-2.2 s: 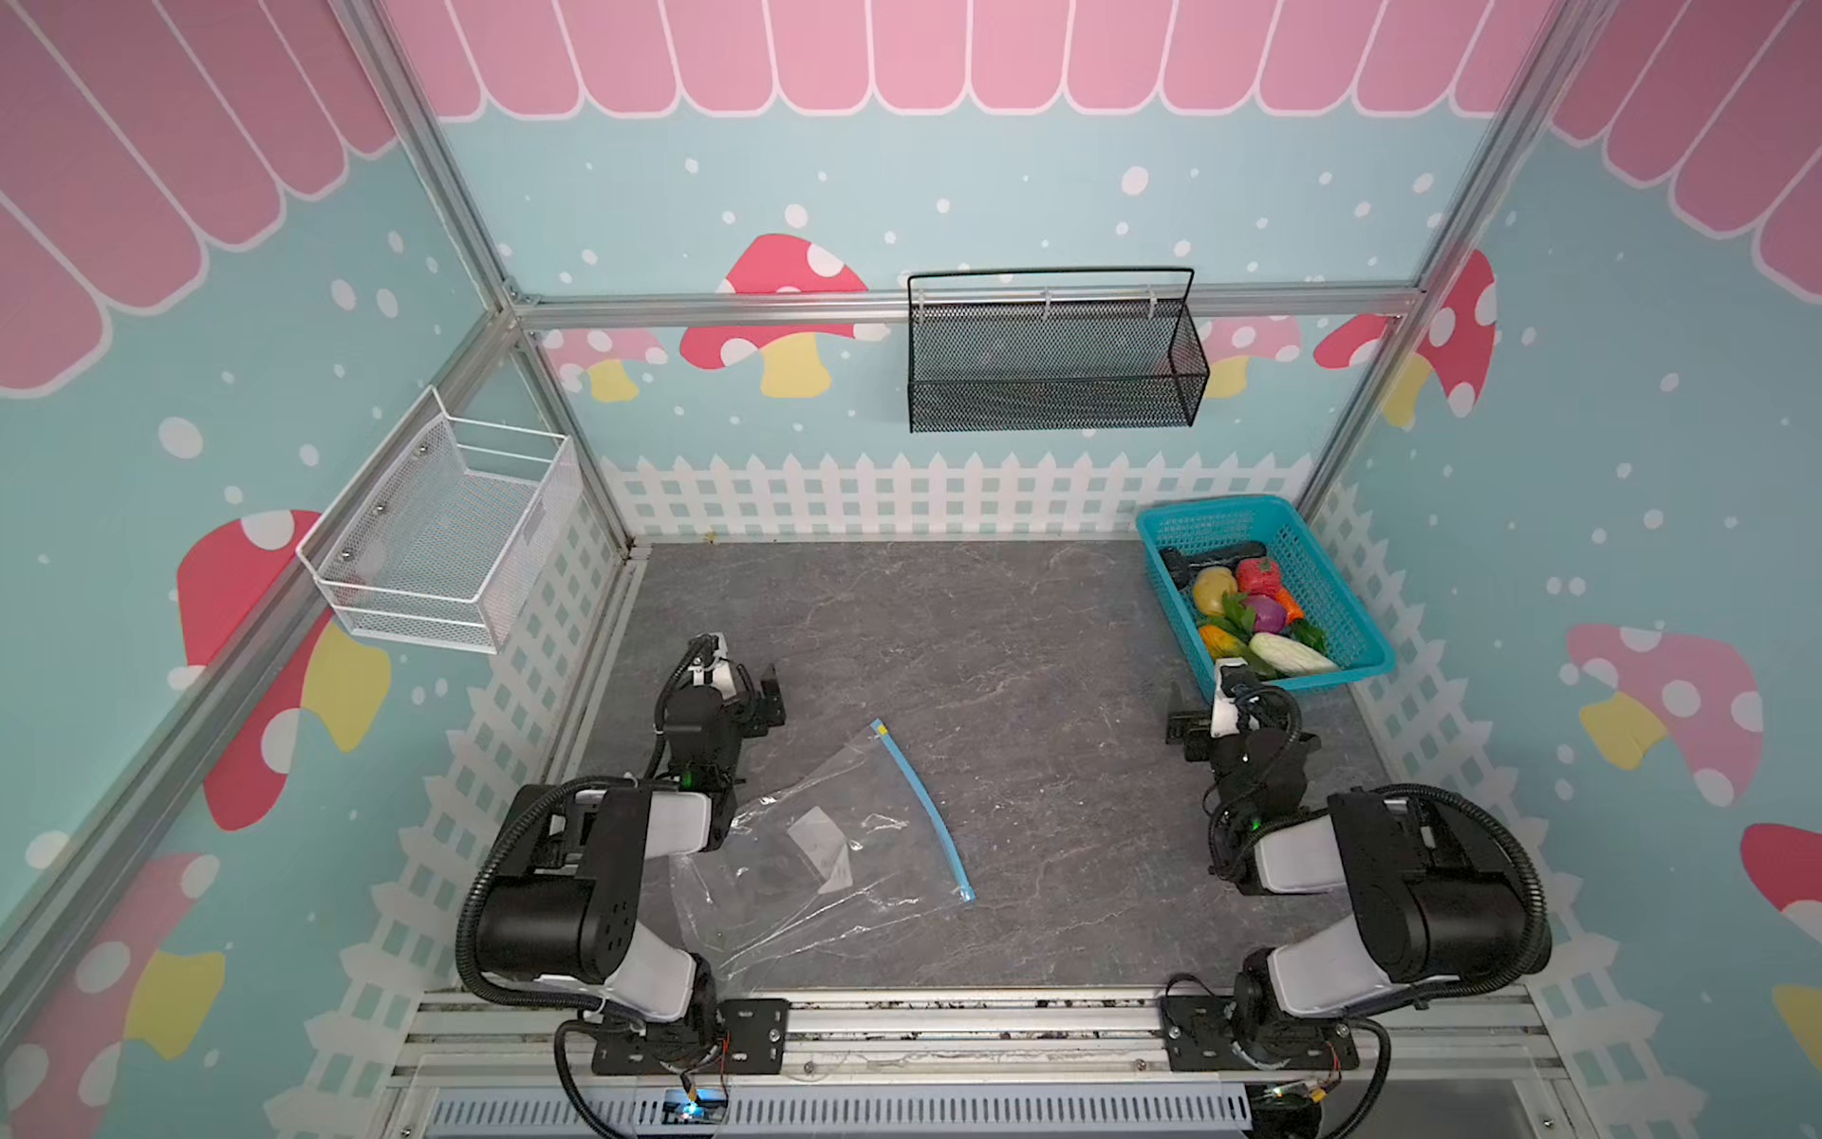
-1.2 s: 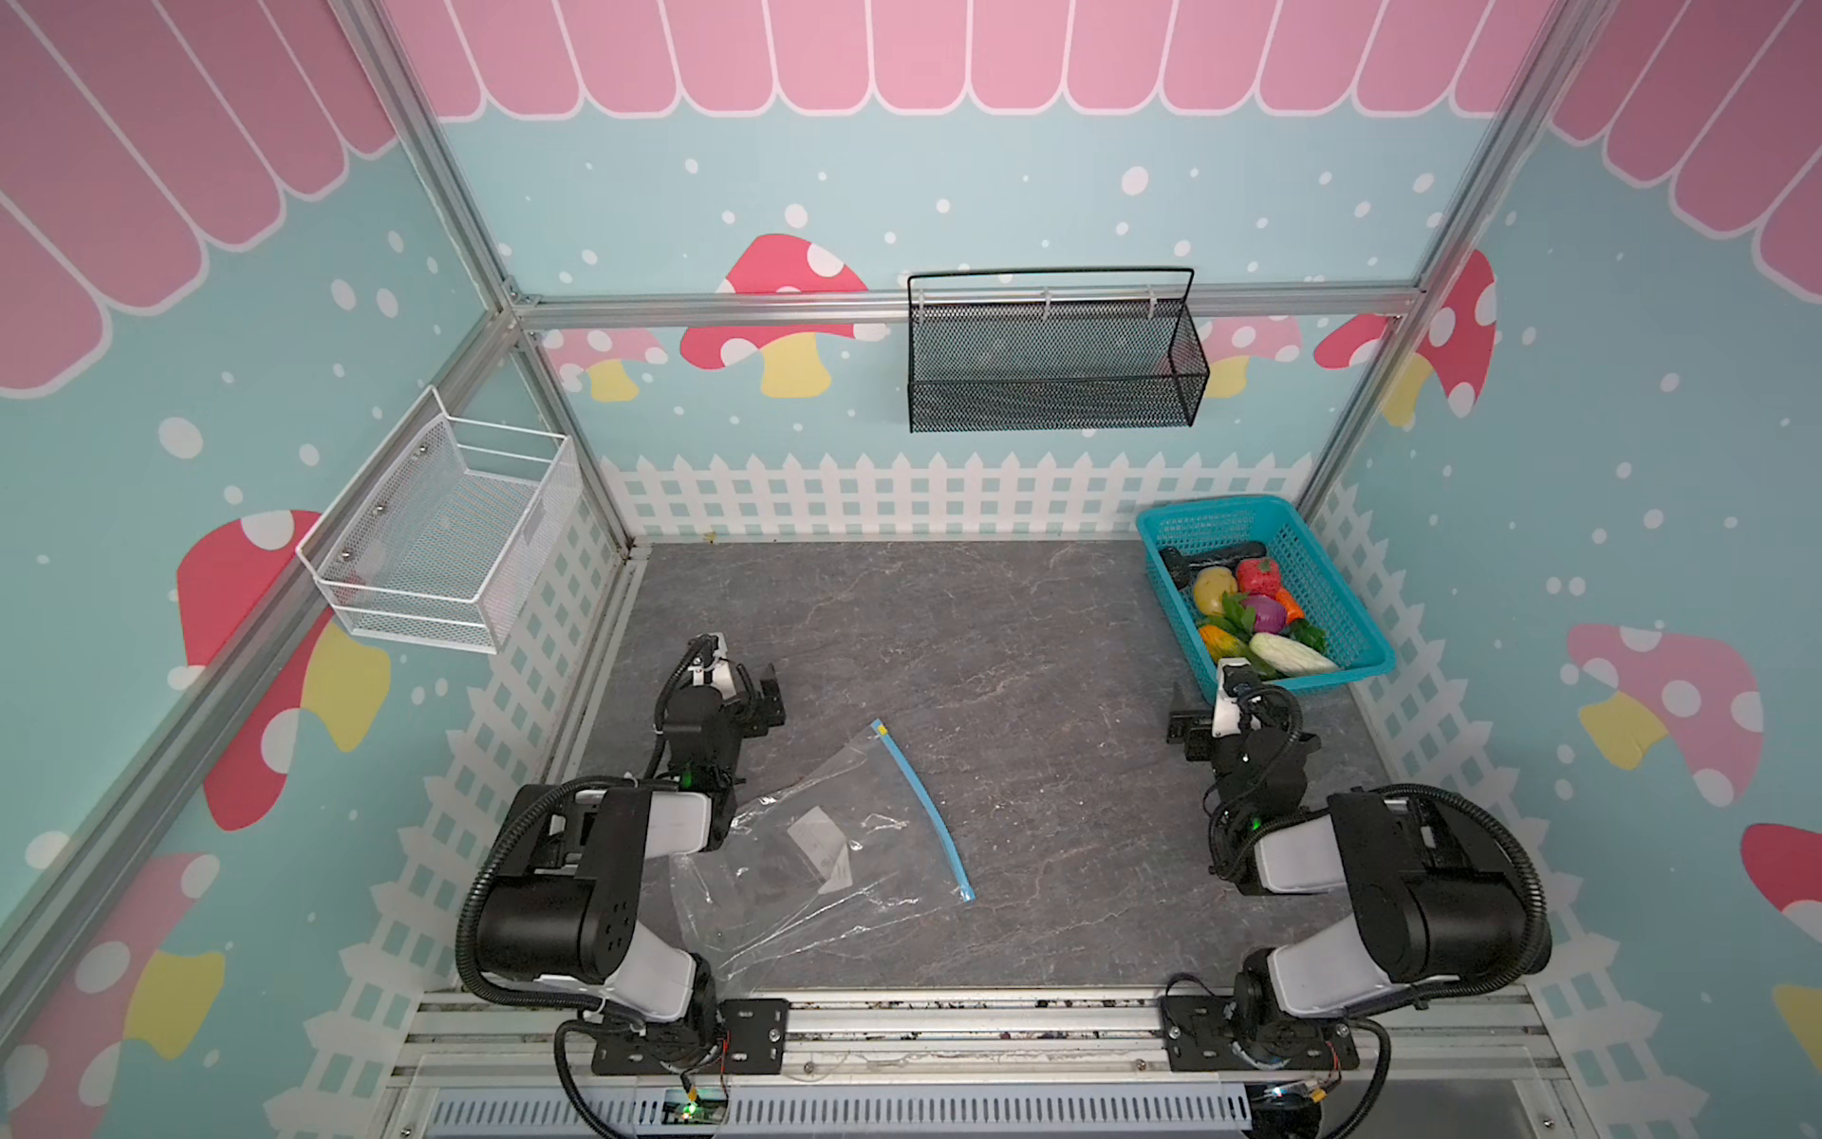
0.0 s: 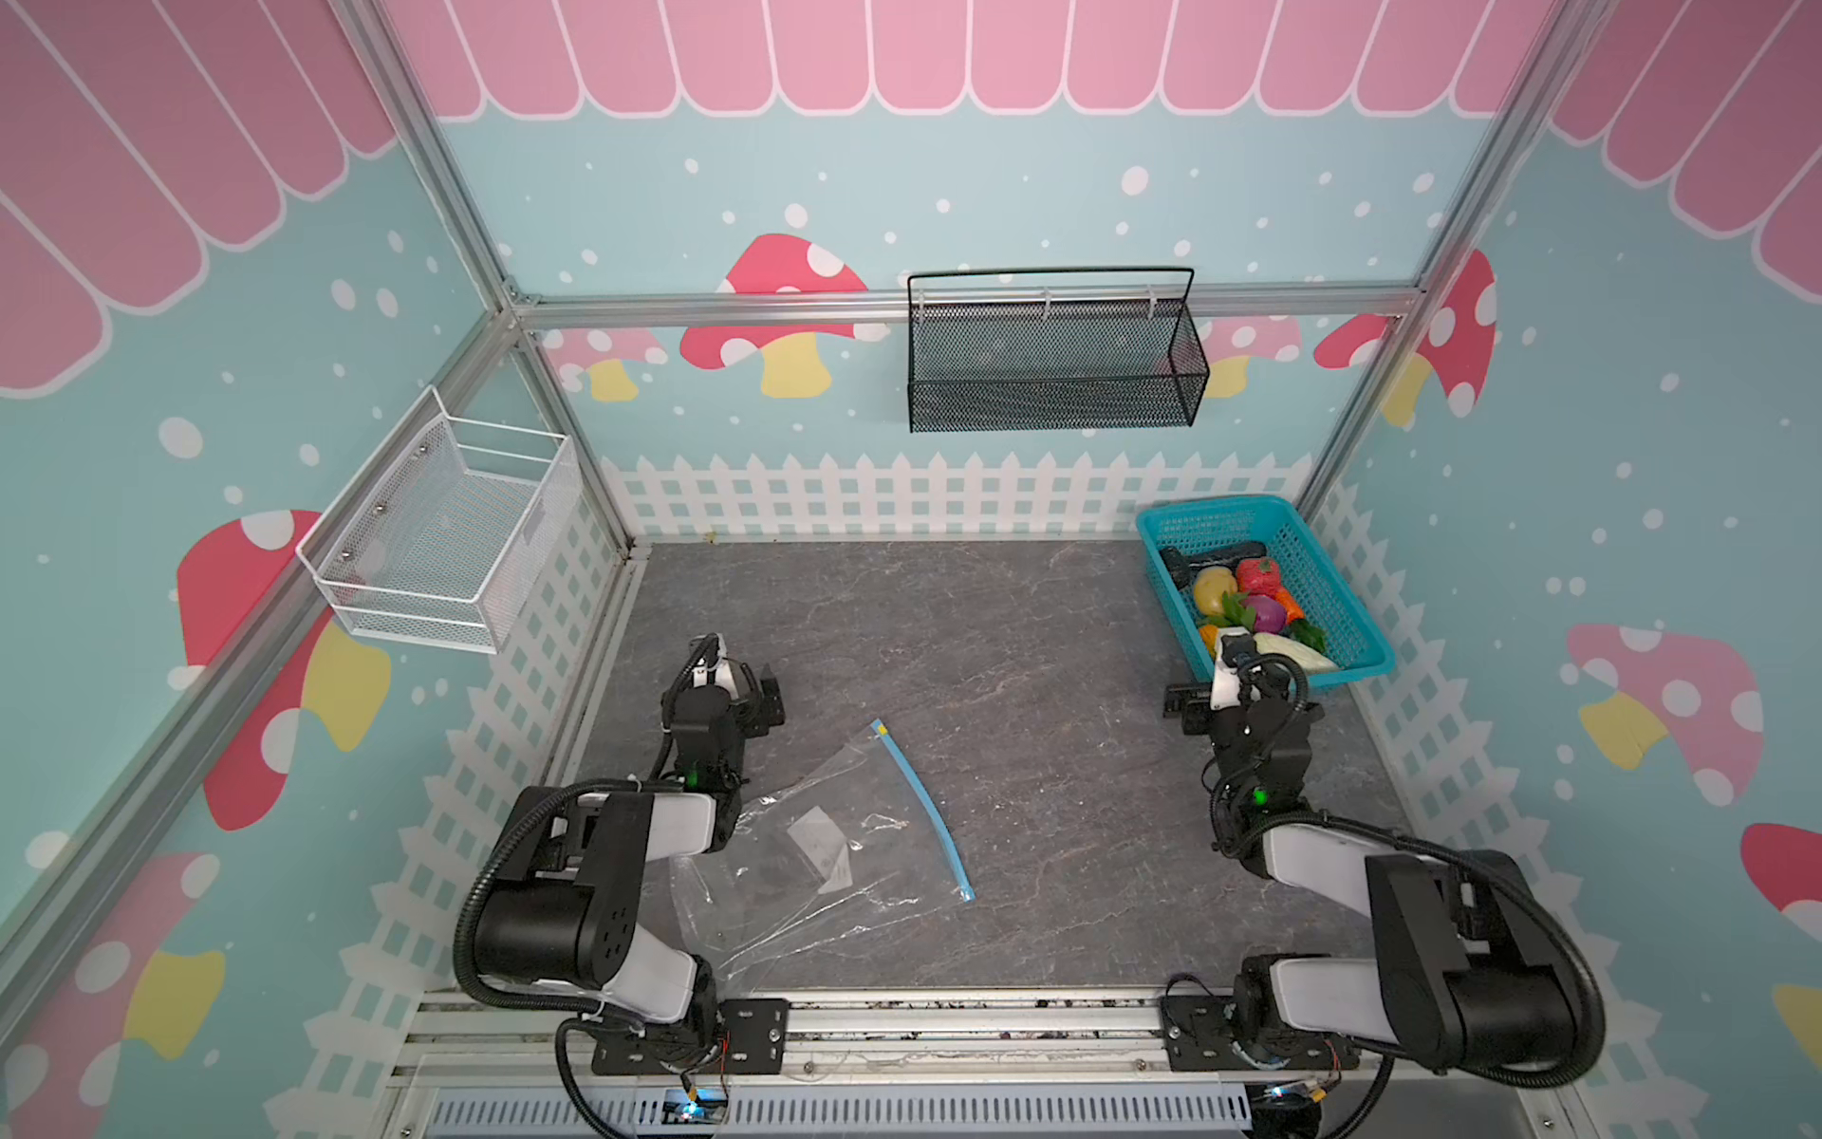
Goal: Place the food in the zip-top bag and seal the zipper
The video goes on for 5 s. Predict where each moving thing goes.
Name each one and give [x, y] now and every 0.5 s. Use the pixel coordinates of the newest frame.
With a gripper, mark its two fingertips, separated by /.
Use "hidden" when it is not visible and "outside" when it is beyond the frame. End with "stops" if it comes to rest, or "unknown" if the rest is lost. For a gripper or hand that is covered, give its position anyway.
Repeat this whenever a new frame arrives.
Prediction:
clear zip-top bag with blue zipper: [817, 854] [817, 854] [817, 854] [817, 854] [817, 854] [817, 854] [816, 856] [814, 857] [817, 841] [823, 812] [827, 780]
robot's left gripper: [698, 678]/[768, 669] [731, 633]/[806, 611] [795, 770]/[858, 749] [768, 830]/[831, 804] [768, 853]/[823, 824] [768, 864]/[822, 836] [773, 861]/[826, 833] [775, 859]/[829, 831] [784, 836]/[837, 809] [820, 751]/[874, 729] [888, 740]/[937, 732]
robot's right gripper: [1172, 658]/[1248, 654] [1064, 684]/[1124, 670] [960, 748]/[1004, 729] [941, 809]/[976, 783] [934, 830]/[962, 805] [929, 839]/[953, 820] [929, 843]/[941, 833] [927, 841]/[930, 839] [932, 843]/[933, 842] [935, 809]/[936, 808] [927, 787]/[927, 786]

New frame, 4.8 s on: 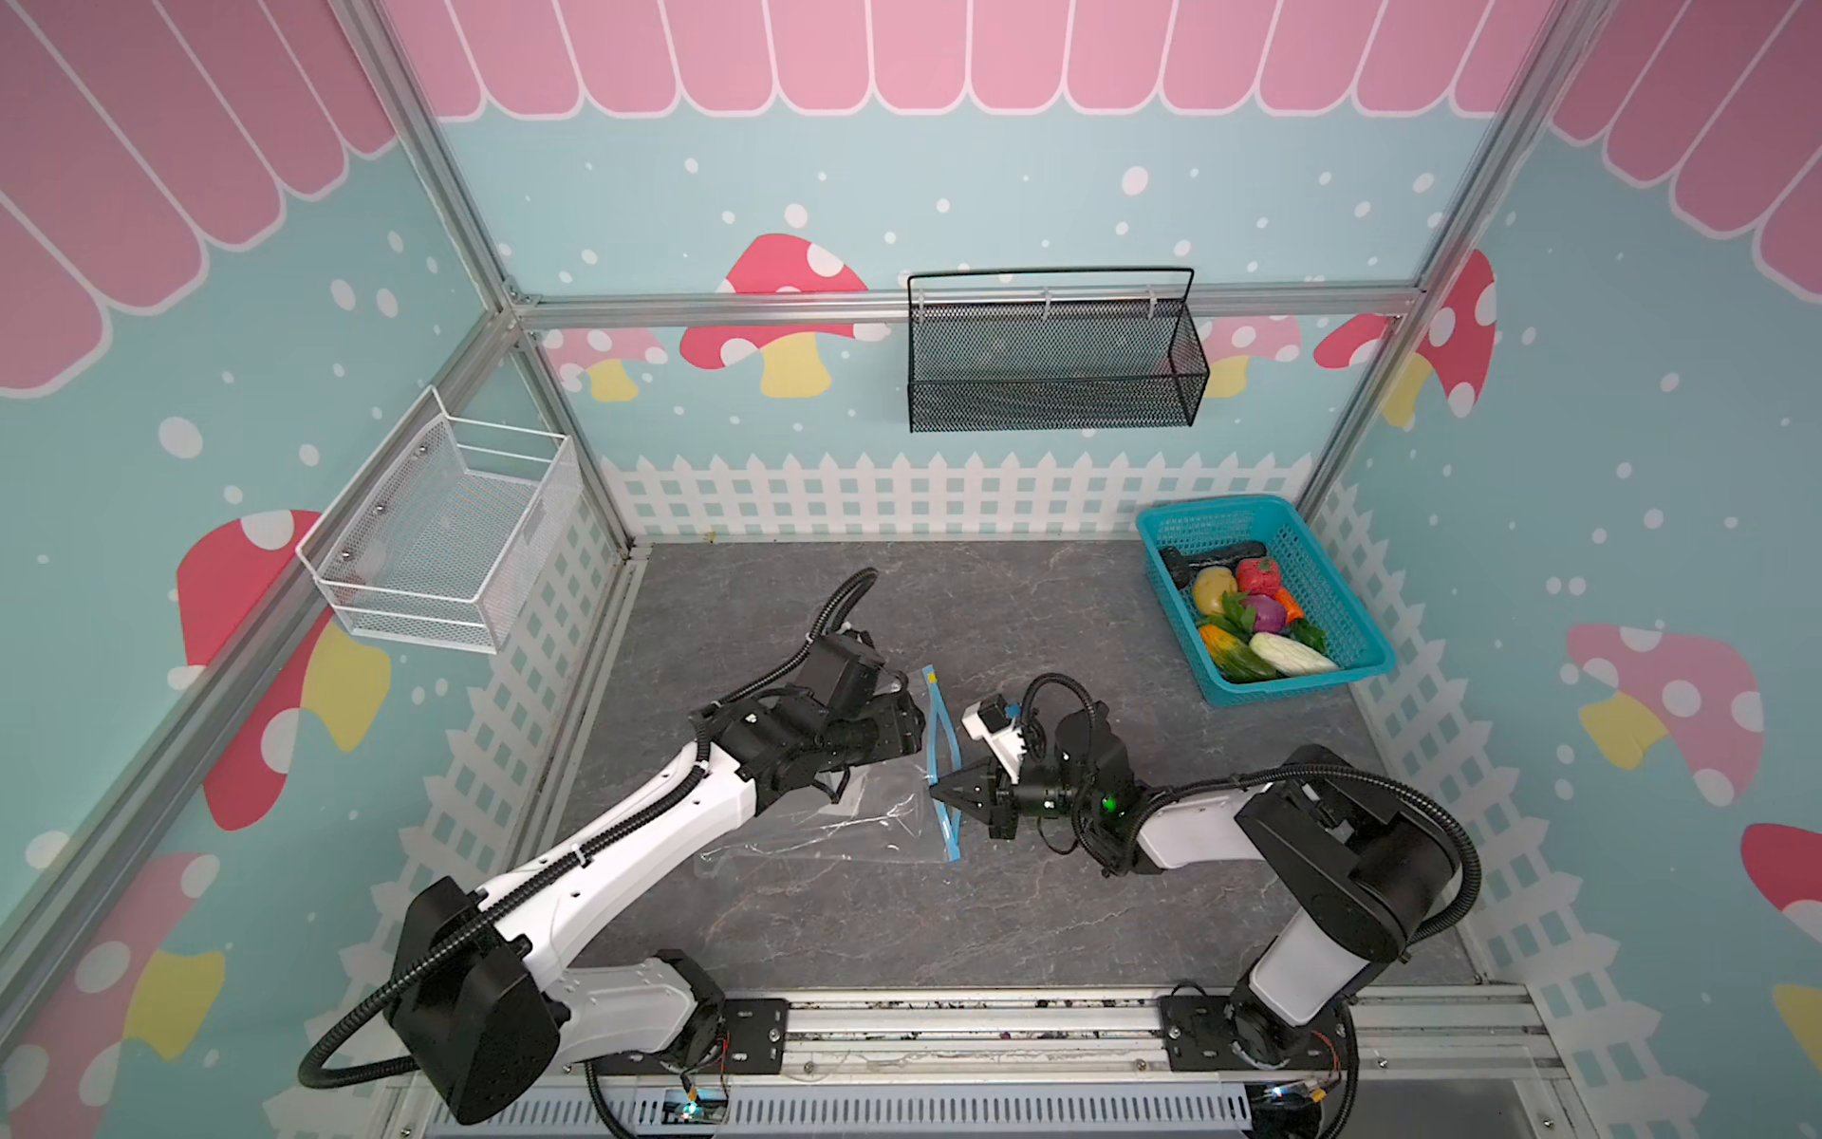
robot's left gripper: [869, 733]/[921, 721] [901, 736]/[942, 733] [904, 748]/[934, 748] [911, 753]/[925, 753] [917, 753]/[918, 753] [916, 753]/[917, 753] [913, 748]/[914, 748] [913, 748]/[914, 748] [925, 734]/[926, 734] stops
robot's right gripper: [931, 790]/[932, 789] [921, 786]/[921, 785] [918, 782]/[918, 780] [912, 777]/[912, 776] [910, 778]/[910, 777] [909, 778]/[910, 777] [911, 786]/[916, 773] [954, 757]/[967, 743] [1093, 637]/[1134, 631] [1162, 628]/[1219, 632] [1151, 626]/[1194, 629]

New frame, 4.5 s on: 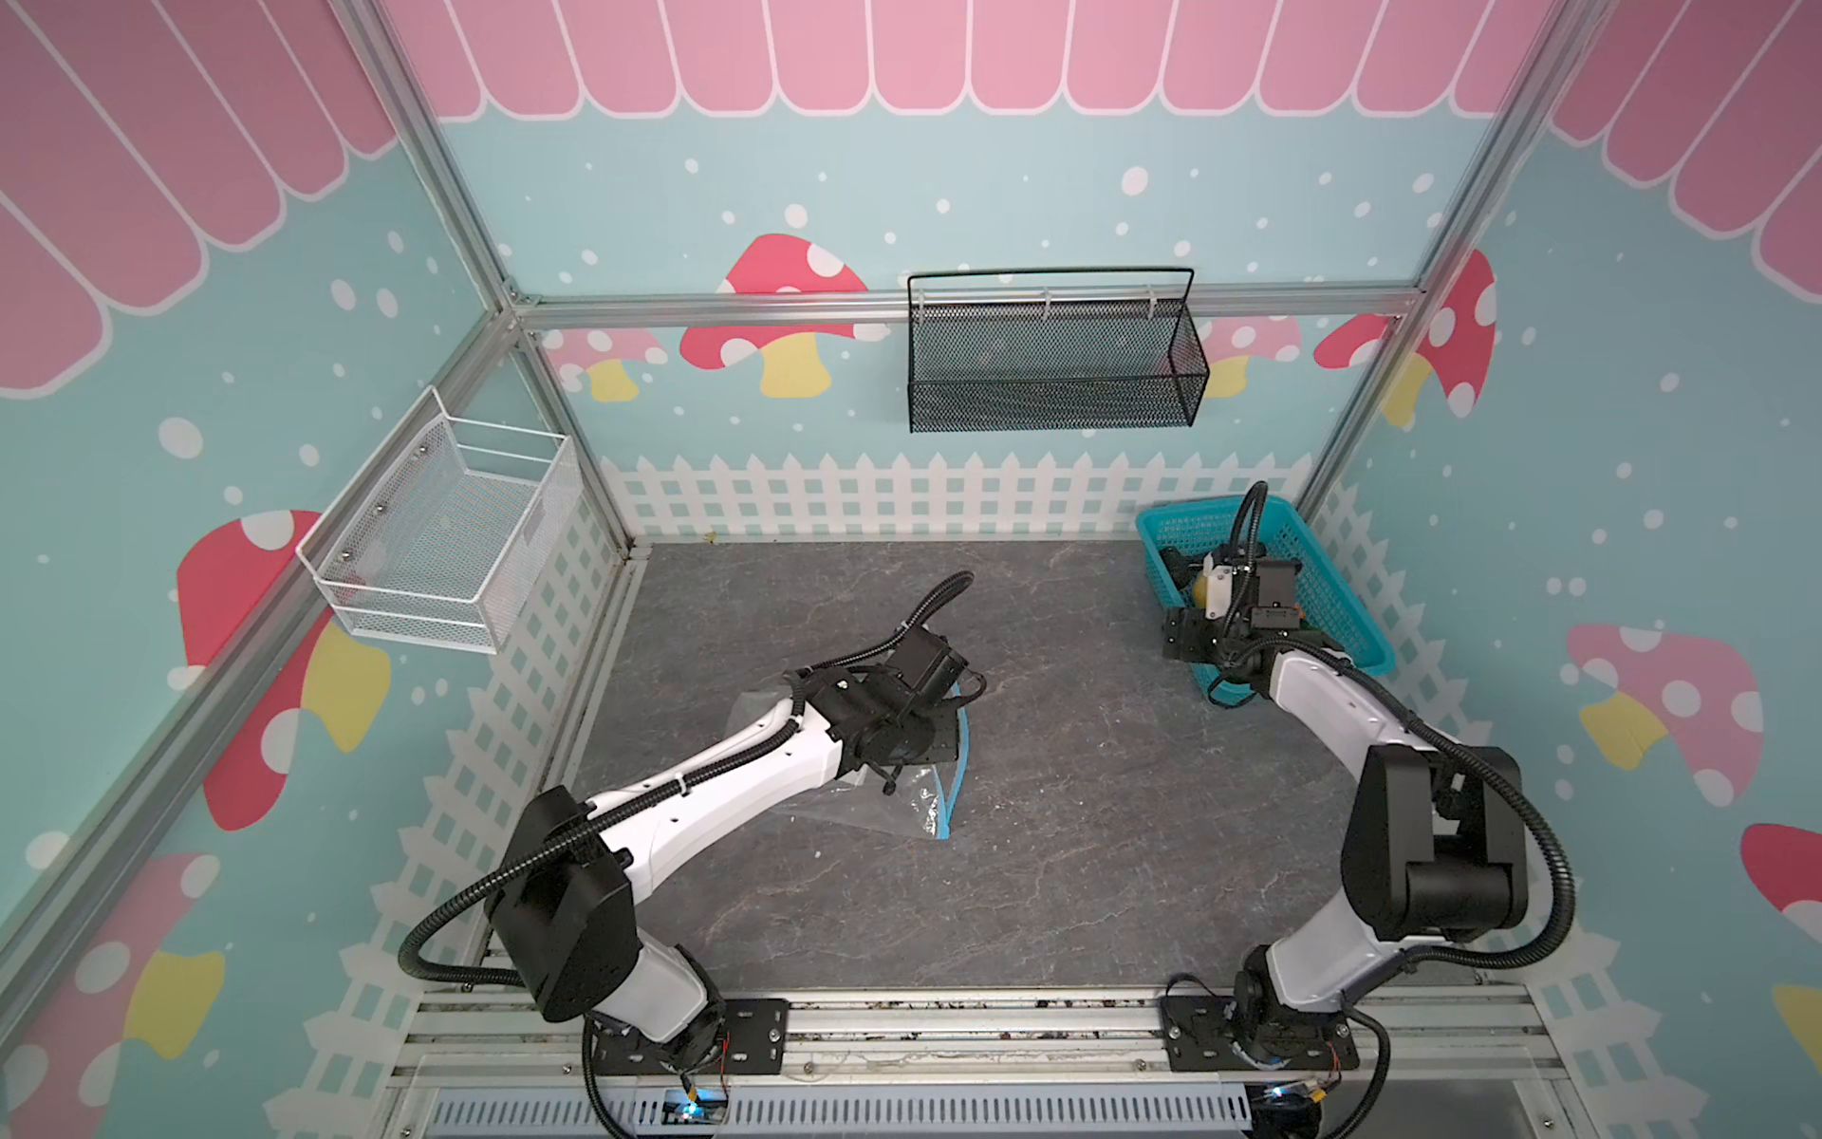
clear zip-top bag with blue zipper: [846, 757] [849, 757] [851, 757] [851, 757] [851, 757] [851, 757] [851, 758] [864, 752] [886, 737] stops
teal plastic basket: [1261, 595] [1245, 601] [1228, 607] [1206, 612] [1183, 616] [1164, 618] stops
red bell pepper: hidden hidden [1248, 590] [1229, 596] [1211, 602] hidden hidden hidden [1159, 607] stops
dark avocado: [1176, 567] [1168, 567] [1160, 567] [1136, 569] [1112, 572] [1092, 576] [1077, 582] stops
yellow potato: [1213, 589] hidden hidden hidden hidden hidden hidden hidden [1113, 612] stops
robot's left gripper: [934, 737]/[935, 737] [938, 737]/[940, 737] [939, 737]/[940, 737] [939, 739]/[941, 739] [939, 740]/[941, 740] [939, 743]/[940, 742] [940, 743]/[942, 743] [953, 736]/[954, 736] [969, 721]/[971, 721] stops
robot's right gripper: [1163, 627]/[1220, 632] [1150, 627]/[1192, 630] [1118, 633]/[1150, 633] [1076, 640]/[1106, 636] [1063, 645]/[1091, 640] [1053, 658]/[1077, 652] [1050, 676]/[1073, 669] [1058, 652]/[1090, 643] [1146, 580]/[1188, 579] stops

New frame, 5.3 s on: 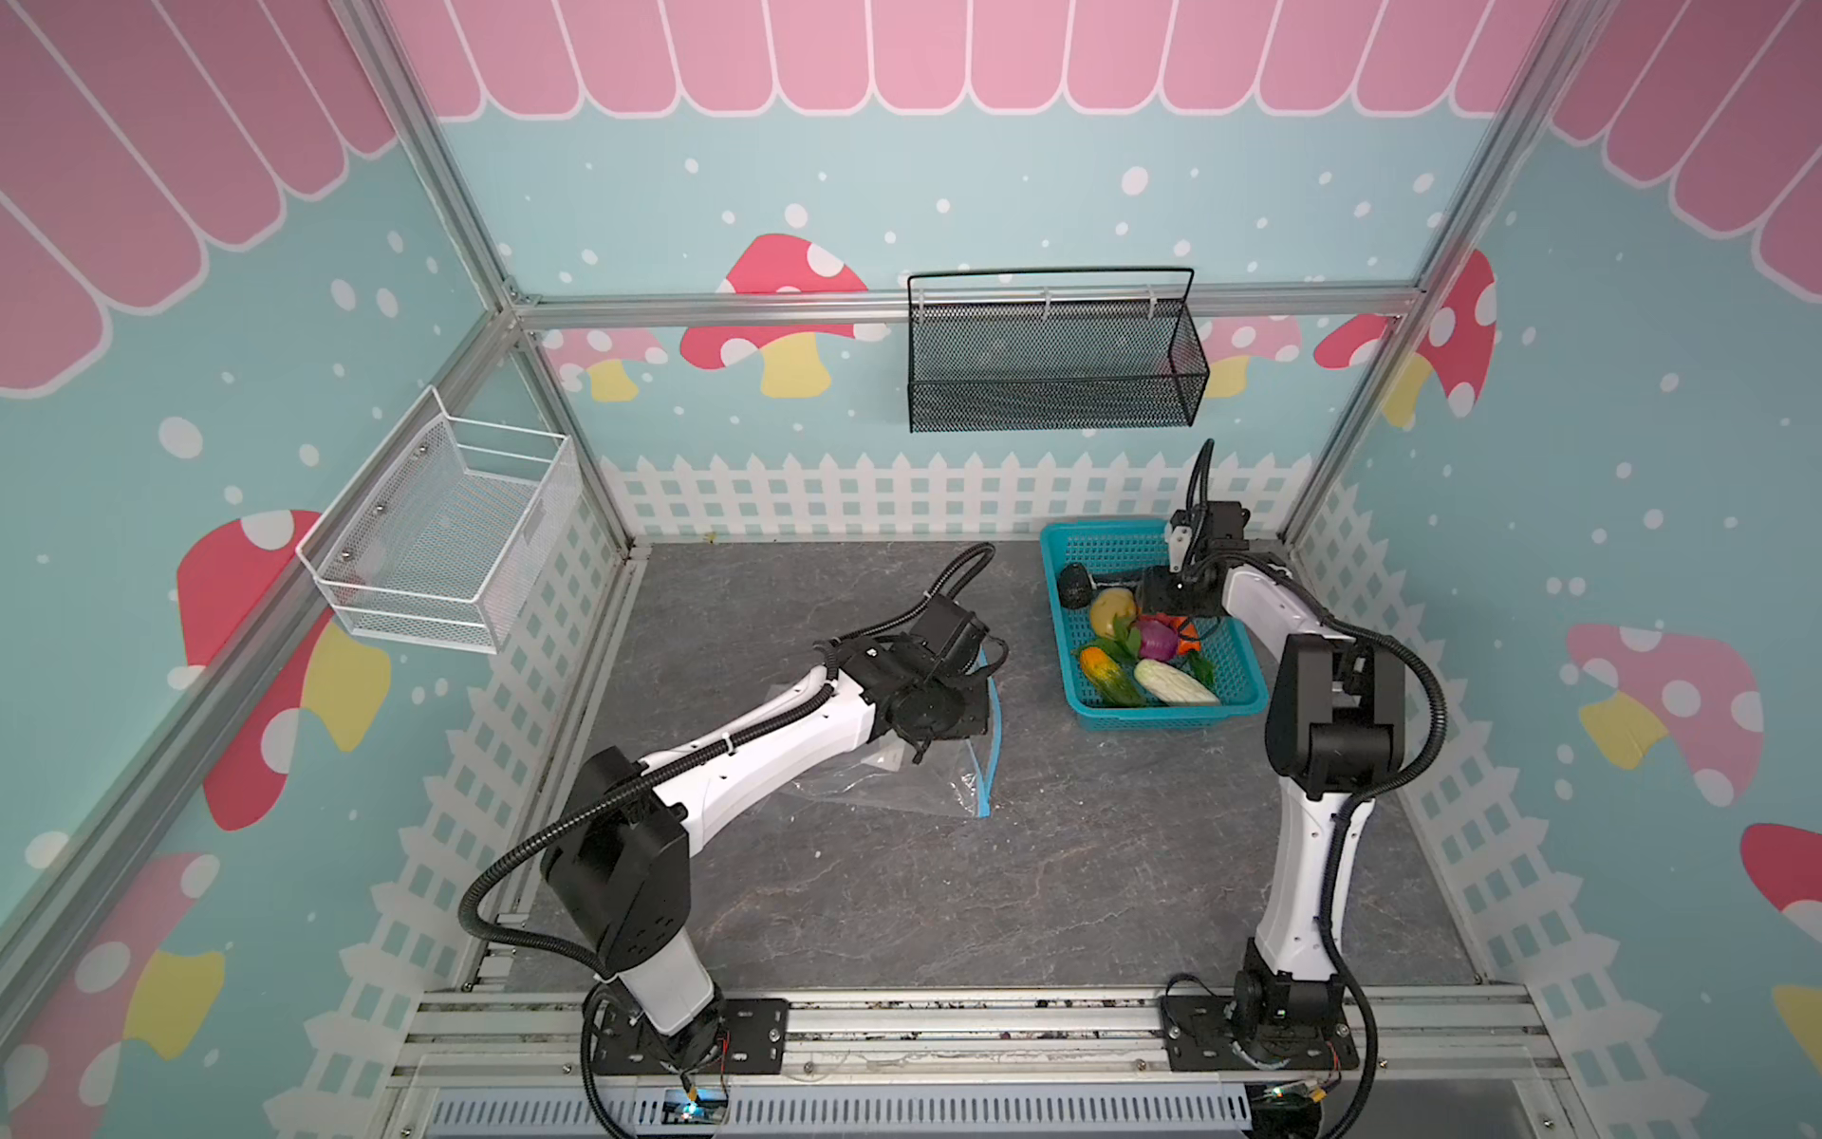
red bell pepper: [1159, 609] [1155, 603] [1154, 596] [1150, 595] [1083, 649] [1030, 691] [1018, 699] [1013, 705] [1008, 711] [975, 721] [912, 736]
robot's right gripper: [1140, 597]/[1175, 599] [1137, 596]/[1167, 599] [1145, 580]/[1174, 582] [1146, 586]/[1174, 590] [1071, 650]/[1094, 648] [1029, 689]/[1046, 683] [1015, 696]/[1031, 691] [1009, 704]/[1025, 699] stops

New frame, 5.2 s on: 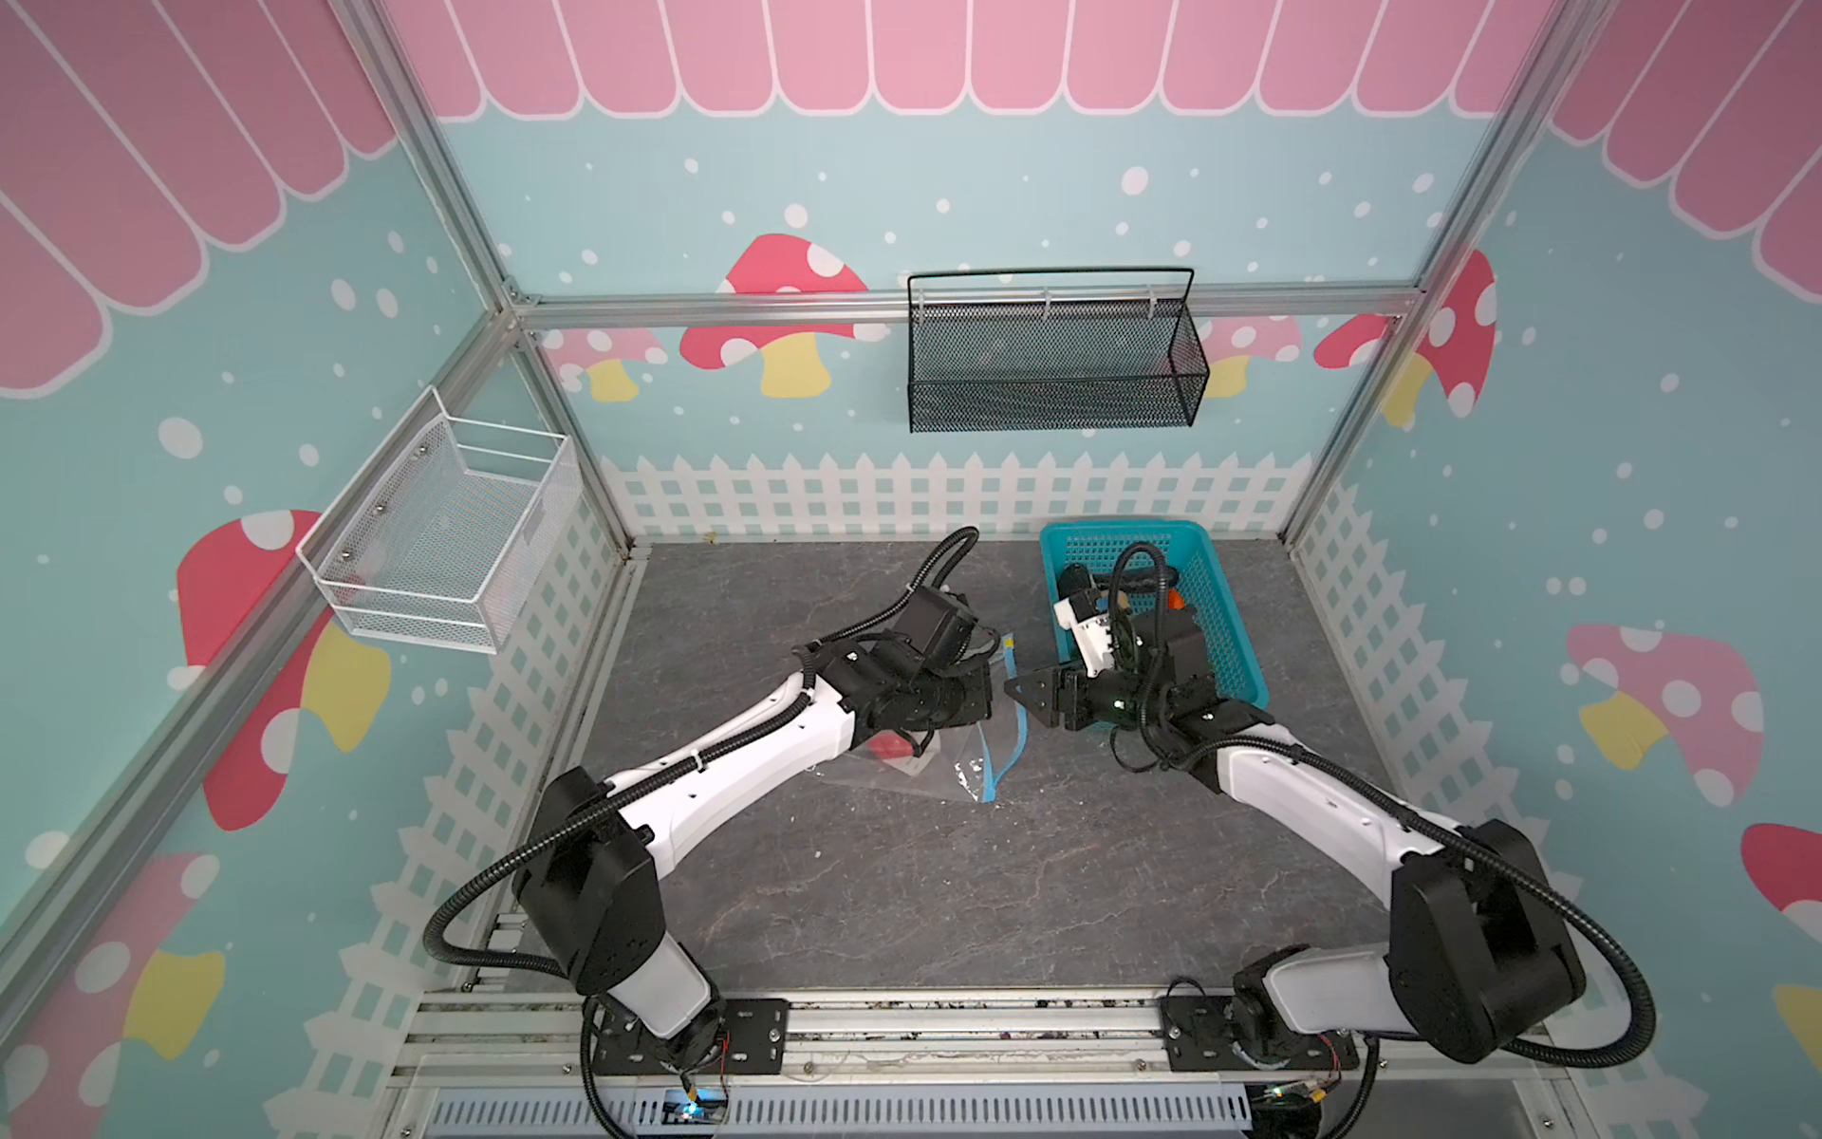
robot's right gripper: [1007, 686]/[1034, 677] [1104, 599]/[1142, 596] [1084, 574]/[1115, 575] [1071, 582]/[1097, 584] [1070, 583]/[1094, 585] [1062, 580]/[1092, 583] [1049, 585]/[1086, 588] [1052, 585]/[1080, 587] [1054, 572]/[1082, 575] [1062, 575]/[1091, 578] [1077, 587]/[1106, 590]

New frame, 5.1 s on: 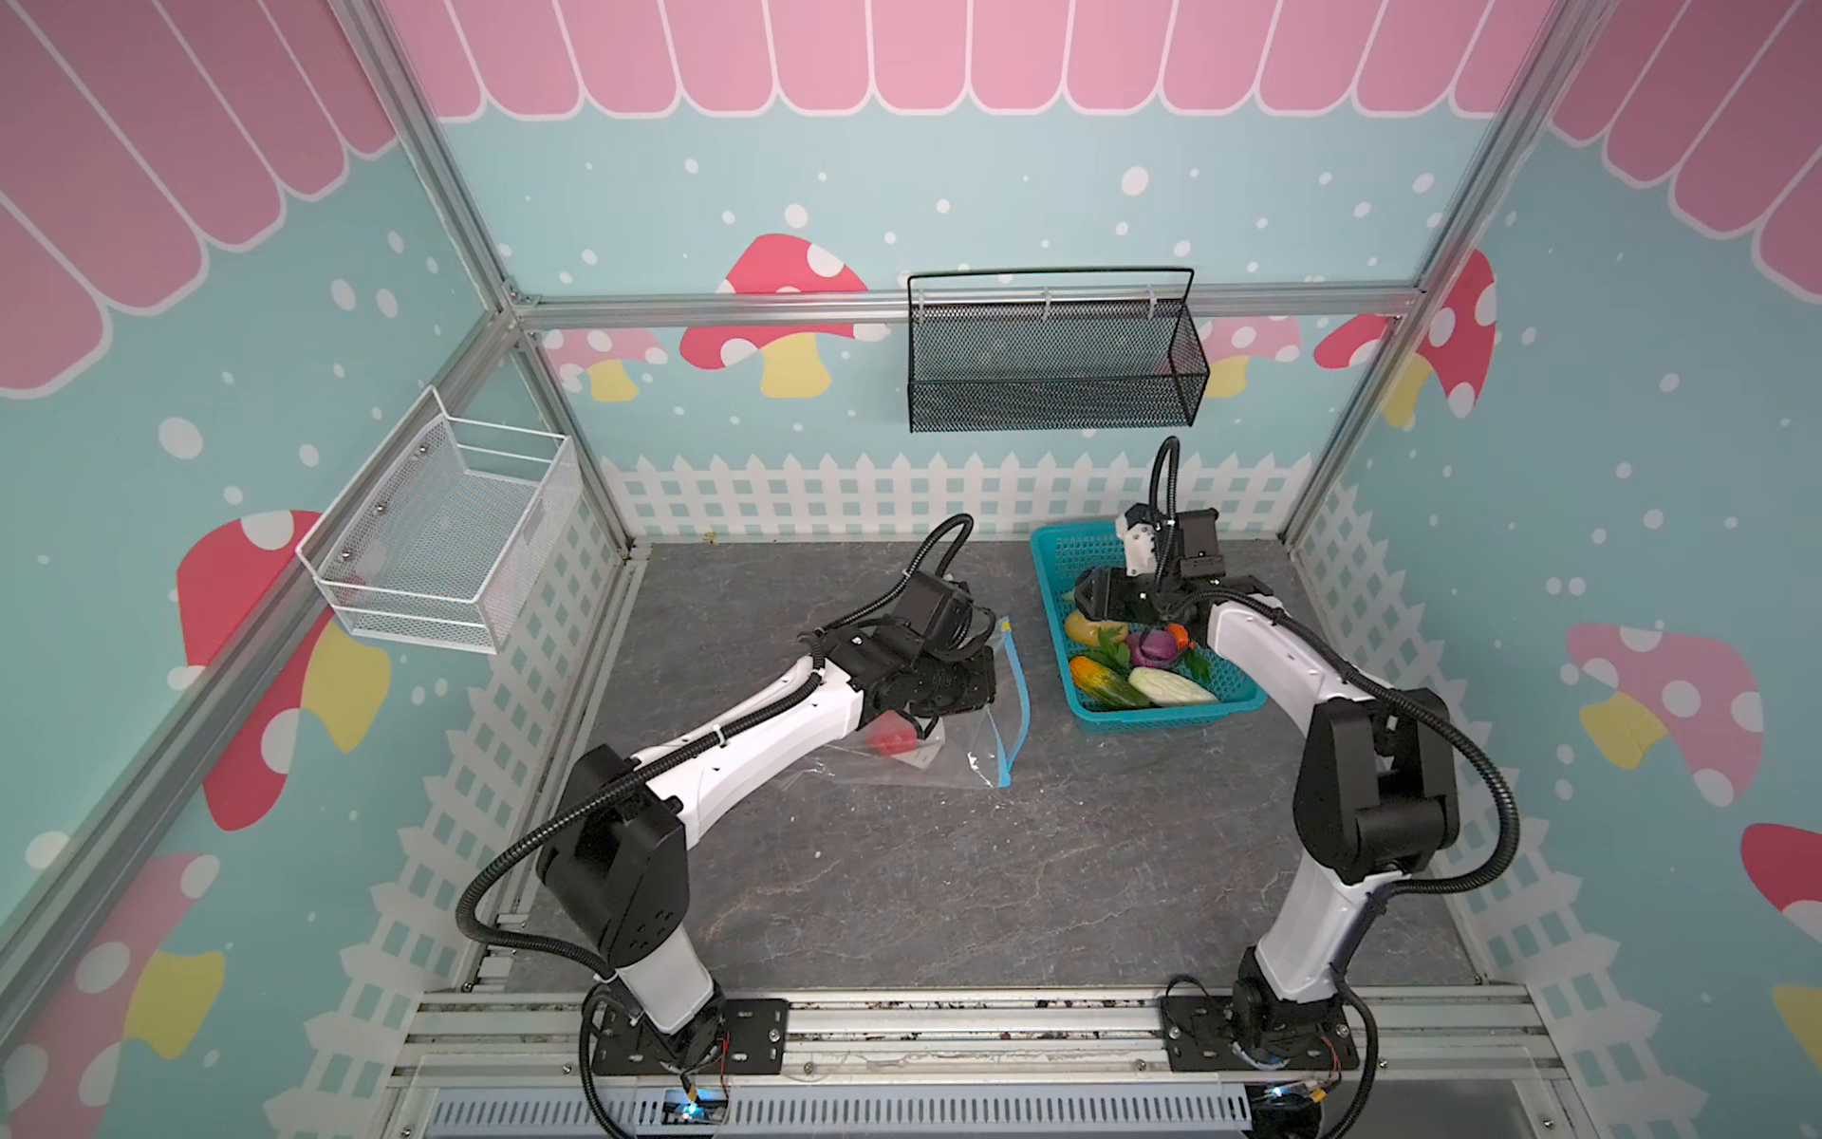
dark avocado: [1096, 592] [1089, 628] [1052, 675] [1016, 698] [1014, 715] [1014, 715] [978, 728] [942, 741] [914, 752] stops
robot's right gripper: [1080, 592]/[1110, 595] [1082, 618]/[1112, 619] [1037, 676]/[1063, 671] [1004, 700]/[1029, 694] [1000, 718]/[1025, 713] [1001, 720]/[1026, 715] [998, 720]/[1029, 714] [1000, 720]/[1034, 712] [1073, 634]/[1112, 629] [1150, 619]/[1194, 625] [1136, 642]/[1184, 650]

